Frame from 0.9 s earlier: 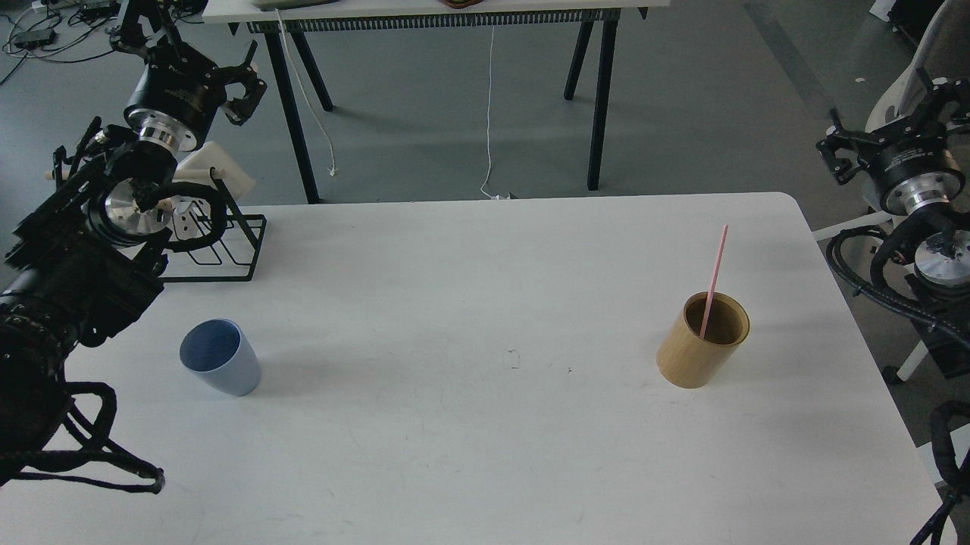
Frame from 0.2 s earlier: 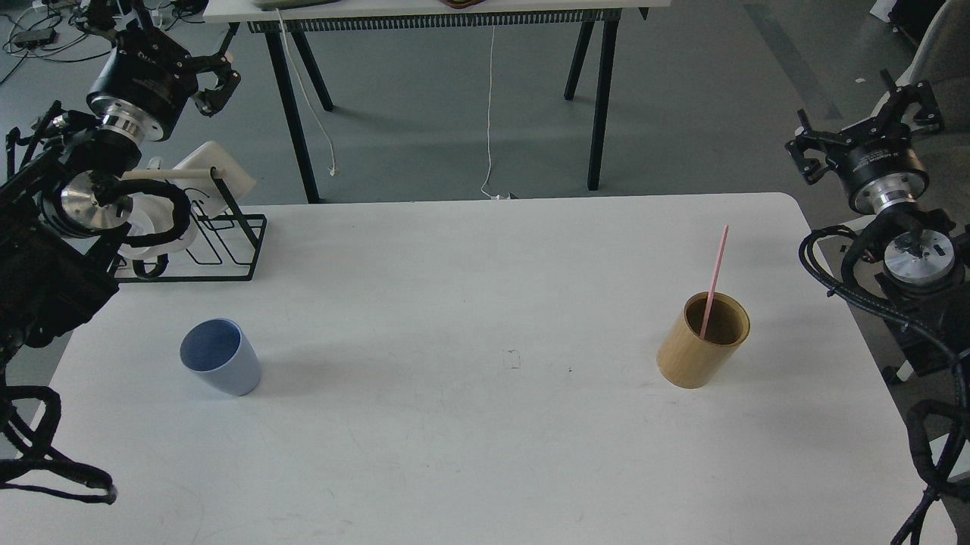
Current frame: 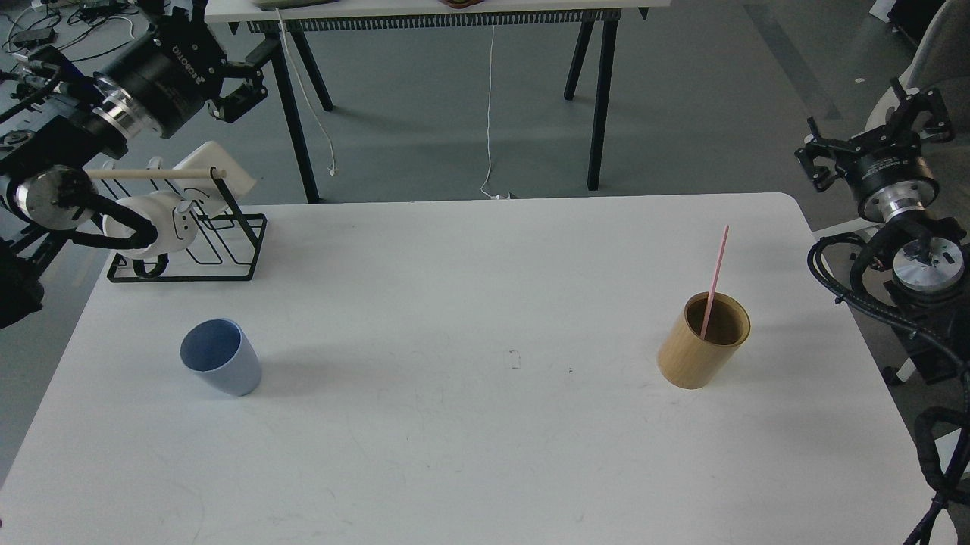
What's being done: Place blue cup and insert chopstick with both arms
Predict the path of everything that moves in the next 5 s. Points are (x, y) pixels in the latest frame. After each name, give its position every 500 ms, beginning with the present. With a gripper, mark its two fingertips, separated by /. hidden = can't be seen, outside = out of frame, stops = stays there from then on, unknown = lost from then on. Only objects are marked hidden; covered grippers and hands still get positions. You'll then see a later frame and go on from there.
blue cup: (221, 357) (221, 357) (221, 357) (221, 357) (233, 362) (332, 275) (469, 300) (509, 343) (515, 364) stops
robot's left gripper: outside/(257, 68) (245, 153)/(219, 185) (209, 295)/(169, 285) (200, 346)/(164, 334) (180, 356)/(177, 355) (264, 274)/(262, 273) (454, 246)/(453, 244) (493, 319)/(491, 316) (493, 343)/(481, 321) (513, 217)/(472, 192) outside/(350, 43)
robot's right gripper: (871, 78)/(797, 114) (880, 83)/(804, 118) (875, 89)/(800, 123) (882, 96)/(806, 130) (880, 98)/(805, 131) (898, 91)/(821, 126) (955, 72)/(870, 109) (948, 56)/(863, 94) (955, 57)/(870, 96) outside/(905, 82) outside/(840, 70)

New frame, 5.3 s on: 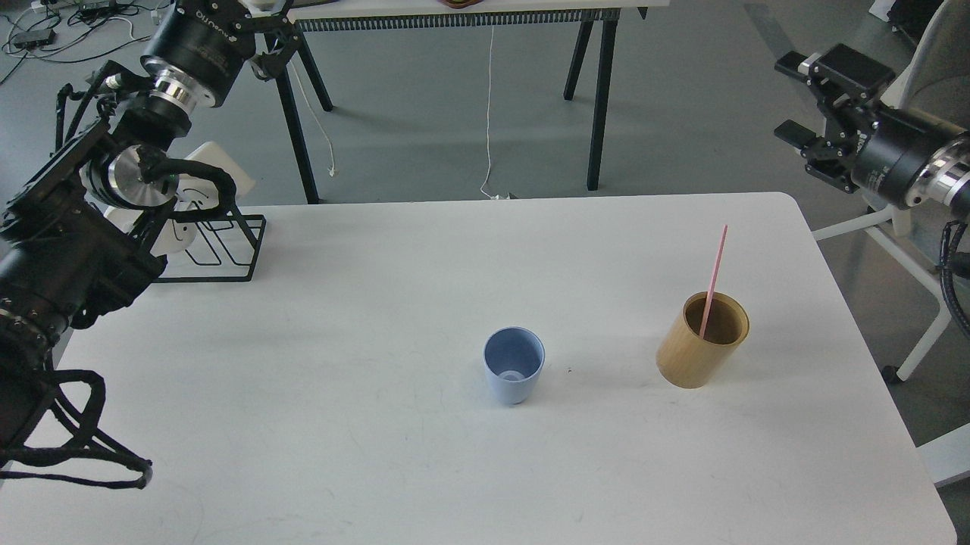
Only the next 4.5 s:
pink chopstick: (711, 298) (711, 298) (708, 298) (719, 284) (724, 255) (633, 261) (543, 268) (530, 299) (525, 321) (523, 321)
robot's left gripper: outside/(279, 16) outside/(244, 52) outside/(242, 54) outside/(238, 54) outside/(233, 55) outside/(233, 54) (160, 3)/(231, 58) stops
robot's right gripper: (763, 60)/(763, 121) (687, 200)/(729, 199) (678, 257)/(697, 255) (685, 265)/(688, 264) (747, 164)/(751, 163) (573, 145)/(576, 145) (526, 233)/(529, 233) (509, 268)/(518, 267) (501, 251)/(538, 249) outside/(652, 35)

